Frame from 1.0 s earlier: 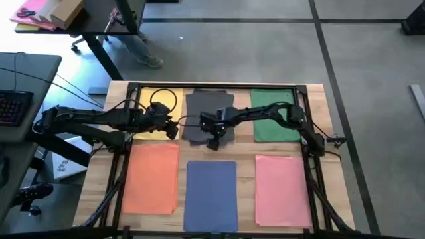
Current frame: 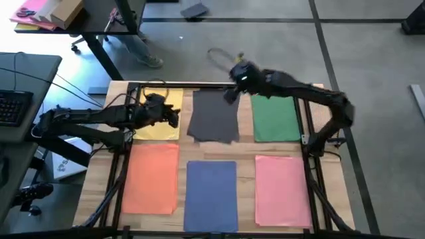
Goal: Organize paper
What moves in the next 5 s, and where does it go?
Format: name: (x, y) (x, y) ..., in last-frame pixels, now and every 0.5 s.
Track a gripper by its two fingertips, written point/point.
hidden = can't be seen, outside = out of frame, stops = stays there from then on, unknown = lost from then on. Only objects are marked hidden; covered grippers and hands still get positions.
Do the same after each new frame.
left gripper: (180, 112)/(180, 110) (158, 97)/(158, 96) (158, 97)/(158, 96) (173, 111)/(173, 110) (173, 117)/(173, 115) (165, 120)/(165, 118) (159, 128)/(159, 126) (153, 135)/(153, 134) (143, 135)/(143, 133) (161, 143)/(161, 142) (163, 145)/(163, 143)
right gripper: (225, 94)/(224, 87) (260, 69)/(258, 61) (263, 76)/(263, 69) (251, 110)/(251, 107) (266, 118)/(266, 116) (279, 118)/(279, 117) (279, 127)/(279, 126) (280, 137)/(280, 135) (276, 141)/(276, 139) (268, 146)/(268, 145) (268, 146)/(268, 145)

